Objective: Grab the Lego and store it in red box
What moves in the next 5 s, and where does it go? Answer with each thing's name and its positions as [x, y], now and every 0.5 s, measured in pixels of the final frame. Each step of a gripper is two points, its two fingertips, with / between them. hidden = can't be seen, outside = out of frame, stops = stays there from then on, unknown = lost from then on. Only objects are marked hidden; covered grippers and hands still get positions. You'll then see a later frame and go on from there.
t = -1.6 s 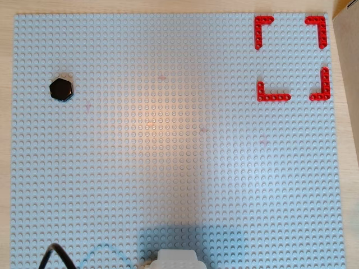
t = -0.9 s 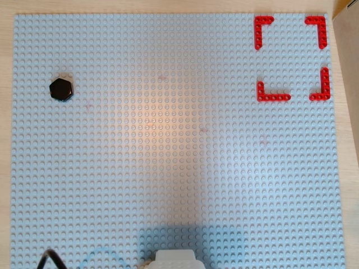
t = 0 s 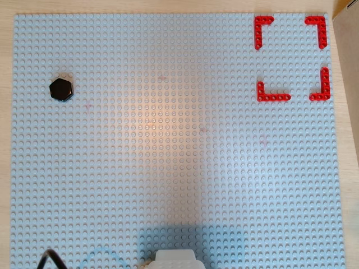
white robot gripper: outside outside outside outside outside [97, 114]/[108, 108] [69, 110]/[93, 93] [40, 106]/[79, 78] [39, 107]/[75, 81] [39, 108]/[71, 83] [38, 109]/[67, 85]

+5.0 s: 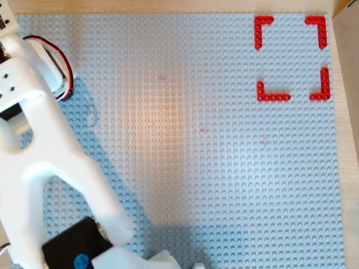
black hexagonal Lego piece: [62, 90] hidden hidden hidden hidden hidden hidden hidden [48, 101] stops
white robot gripper: [38, 109]/[67, 85] [38, 110]/[71, 86] [38, 112]/[74, 86] [44, 103]/[81, 78] [53, 88]/[91, 63] [63, 73]/[101, 48] [53, 87]/[88, 61] [43, 100]/[76, 74] [34, 114]/[63, 87] [34, 113]/[63, 86] [36, 106]/[54, 90]

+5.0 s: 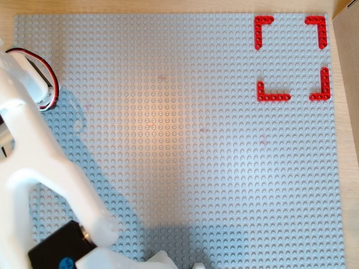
black hexagonal Lego piece: [47, 99] [47, 100] [46, 98] [42, 94] hidden hidden hidden hidden hidden hidden hidden
white robot gripper: [36, 106]/[54, 90] [35, 110]/[61, 90] [34, 109]/[61, 88] [31, 103]/[52, 85] [98, 87]/[118, 75] [212, 64]/[233, 62] [281, 53]/[305, 57] [283, 58]/[309, 63] [285, 63]/[313, 70] [265, 92]/[290, 100] [229, 139]/[249, 144]

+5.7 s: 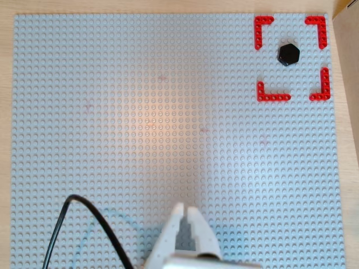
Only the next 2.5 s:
white robot gripper: [179, 203]/[191, 207] [178, 220]/[190, 224] [177, 229]/[189, 234] outside outside outside

